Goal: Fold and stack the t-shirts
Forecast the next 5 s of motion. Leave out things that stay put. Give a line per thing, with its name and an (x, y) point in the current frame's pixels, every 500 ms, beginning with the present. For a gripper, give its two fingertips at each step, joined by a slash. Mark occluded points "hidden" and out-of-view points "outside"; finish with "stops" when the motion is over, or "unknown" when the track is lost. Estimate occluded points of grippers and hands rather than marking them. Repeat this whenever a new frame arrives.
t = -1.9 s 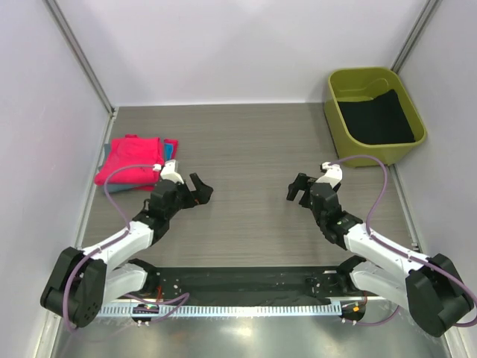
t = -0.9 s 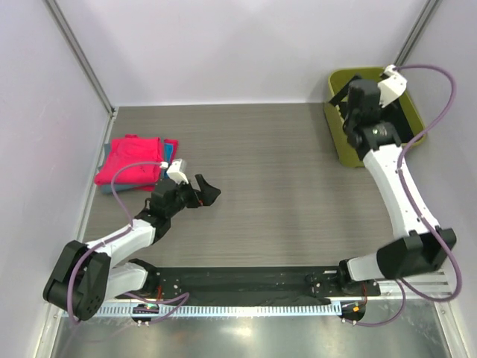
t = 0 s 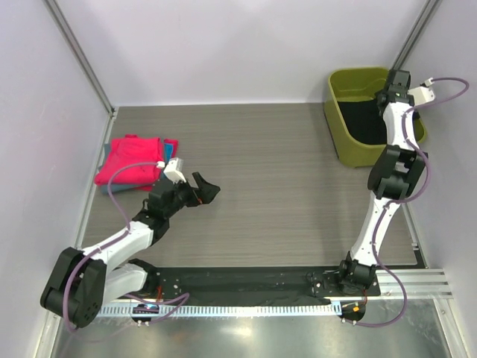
black t-shirt: (375, 120) (375, 120) (374, 119) (336, 77) (273, 127) (238, 178) (238, 178) (237, 177) (237, 174) stops
robot's left gripper: (200, 190)/(218, 187) (200, 188)/(218, 186) (199, 188)/(217, 186) (198, 188)/(216, 185) (195, 187)/(214, 184) (193, 190)/(212, 187) (194, 190)/(211, 187) (195, 192)/(212, 188) (198, 193)/(214, 189) (199, 198)/(217, 195) (191, 199)/(206, 195)
robot's right gripper: (382, 101)/(391, 123) (381, 113)/(387, 129) (384, 111)/(384, 111) (377, 43)/(377, 43) (292, 78)/(304, 89) (272, 165)/(287, 167) (257, 191)/(270, 188) (243, 202)/(259, 196) (254, 195)/(255, 195) (267, 188)/(268, 188) (279, 185)/(280, 186)

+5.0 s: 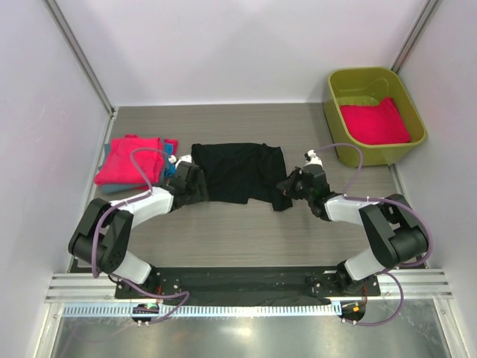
black t-shirt: (240, 173) (240, 173) (244, 172) (231, 180) (232, 180) (232, 180) (233, 183) (243, 189) stops
robot's left gripper: (191, 199)/(207, 195) (205, 196)/(205, 196) (196, 177)/(196, 177) (191, 173)/(191, 173) (193, 193)/(193, 193) (192, 199)/(192, 199) (187, 200)/(187, 200) (177, 195)/(177, 195) (173, 186)/(173, 186) (176, 189)/(176, 189) (179, 194)/(179, 194)
robot's right gripper: (278, 185)/(279, 186) (277, 184)/(281, 186) (300, 181)/(307, 186) (283, 180)/(295, 183) (249, 170)/(262, 169) (246, 168)/(258, 167) (272, 171)/(273, 171) (324, 198)/(329, 202) (316, 178)/(329, 185) (269, 179)/(285, 178) (264, 183)/(277, 175)

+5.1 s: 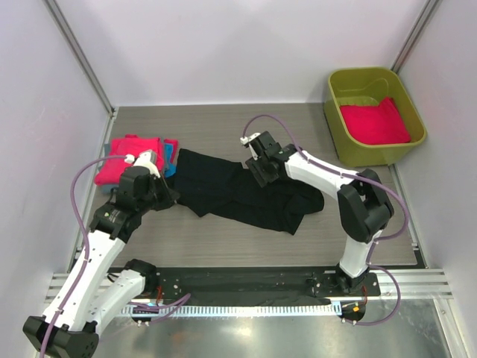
black t-shirt: (244, 192) (244, 192) (245, 192) (245, 193) (245, 193) (245, 193) (245, 193) (245, 193) (245, 193) (246, 192) (241, 181)
robot's left gripper: (179, 194)/(179, 194) (179, 194)/(179, 194) (179, 194)/(179, 194) (179, 194)/(179, 194) (179, 194)/(179, 194) (179, 194)/(179, 194) (179, 194)/(179, 194) (179, 194)/(179, 194) (179, 194)/(179, 194) (176, 194)/(176, 194) (137, 119)/(137, 119)
robot's right gripper: (263, 182)/(275, 173) (270, 186)/(274, 182) (276, 169)/(277, 169) (280, 200)/(288, 196) (268, 201)/(280, 198) (263, 194)/(274, 189) (266, 201)/(277, 194) (274, 194)/(274, 194) (278, 181)/(278, 181) (319, 167)/(319, 167) (352, 127)/(352, 127)

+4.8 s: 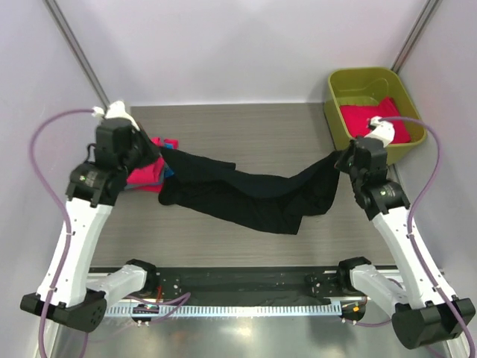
black t-shirt: (246, 192) (233, 161) (68, 227) (119, 210) (182, 184) (211, 176) (212, 189) (211, 193) (211, 193) (211, 194) (236, 182)
robot's left gripper: (159, 148)/(159, 148) (80, 103)/(80, 103) outside (133, 107)/(133, 107) (240, 69)/(240, 69) (163, 73)/(163, 73) (159, 120)/(159, 120) (156, 134)/(156, 134) (154, 137)/(154, 137) (155, 138)/(155, 138) (160, 139)/(160, 139)
robot's right gripper: (343, 153)/(343, 153) (392, 98)/(392, 99) (431, 114)/(432, 114) (291, 183)/(303, 181) (282, 190)/(294, 187) (279, 192)/(293, 188) (271, 199)/(288, 196) (261, 176)/(277, 181) (262, 172)/(272, 185) (267, 176)/(268, 177) (296, 143)/(296, 143)

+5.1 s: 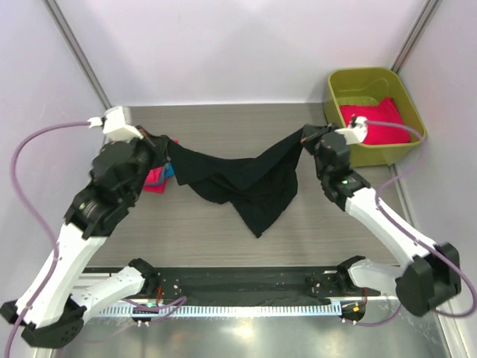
black t-shirt: (244, 178) (240, 159) (251, 201) (265, 213) (256, 132) (251, 95) (255, 141) (253, 150) (252, 156) (252, 154) (253, 147)
robot's left gripper: (167, 137)/(167, 137) (114, 103)/(114, 103) (15, 96)/(15, 96) (198, 79)/(198, 79) outside (189, 86)/(189, 86) (190, 143)/(190, 143) (175, 181)/(175, 181) (165, 199)/(165, 199) (171, 186)/(171, 186) (175, 147)/(175, 147)
robot's right gripper: (307, 126)/(308, 126) (401, 103)/(401, 103) outside (337, 90)/(337, 90) (380, 12)/(381, 12) (333, 101)/(334, 101) (321, 163)/(321, 163) (346, 186)/(346, 187) (342, 202)/(342, 202) (342, 185)/(343, 185) (345, 161)/(345, 161)

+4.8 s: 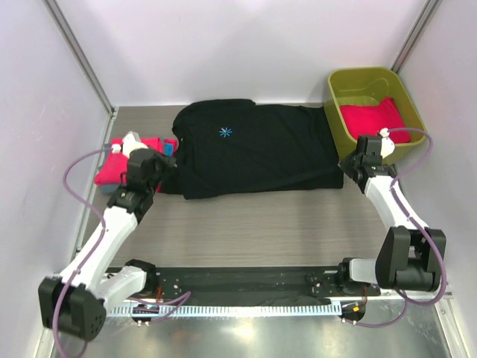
robot's left gripper: (173, 158)/(173, 158) (176, 132)/(176, 132) (177, 121)/(177, 121) (178, 111)/(178, 111) (186, 114)/(186, 114) (187, 110)/(187, 110) (184, 110)/(197, 97) (175, 129)/(190, 115) (179, 168)/(193, 156) (176, 179)/(189, 167) (176, 183)/(190, 172)
robot's right gripper: (344, 165)/(344, 165) (344, 155)/(344, 156) (343, 149)/(343, 150) (338, 147)/(338, 147) (334, 139)/(335, 140) (339, 143)/(340, 144) (340, 140)/(350, 154) (343, 155)/(350, 168) (332, 178)/(336, 191) (333, 181)/(335, 189) (346, 183)/(346, 183)

